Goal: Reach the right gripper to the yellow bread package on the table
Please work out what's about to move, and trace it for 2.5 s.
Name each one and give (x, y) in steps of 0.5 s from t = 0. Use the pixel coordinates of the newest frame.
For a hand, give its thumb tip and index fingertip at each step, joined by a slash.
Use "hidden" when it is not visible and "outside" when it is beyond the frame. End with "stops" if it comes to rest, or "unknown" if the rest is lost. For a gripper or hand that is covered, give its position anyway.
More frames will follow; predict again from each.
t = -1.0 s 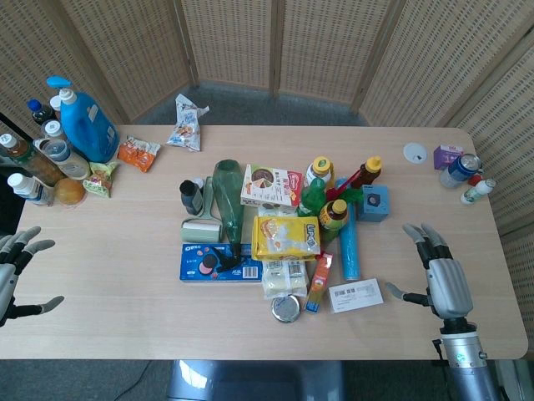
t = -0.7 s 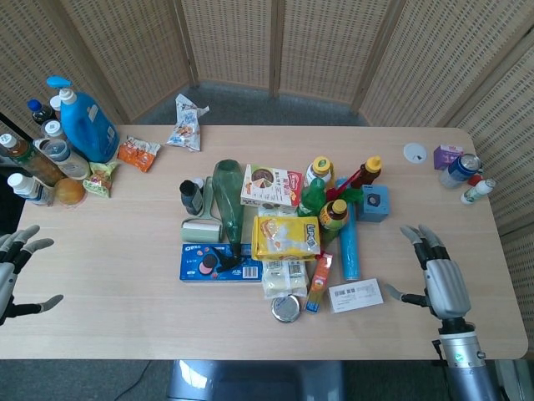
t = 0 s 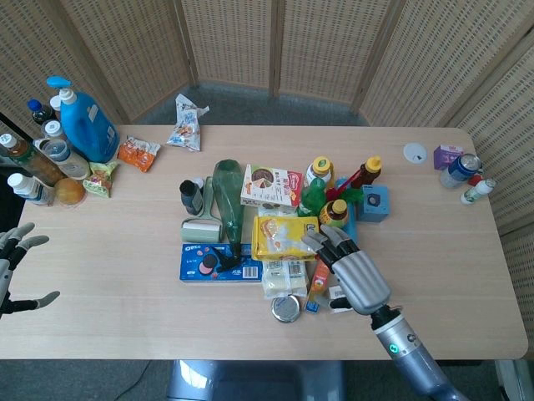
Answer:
right robot hand: (315, 297)/(302, 238) (280, 297)/(260, 243) (277, 270)/(262, 216) (279, 262)/(267, 209) (275, 263)/(266, 211) (275, 261)/(268, 220)

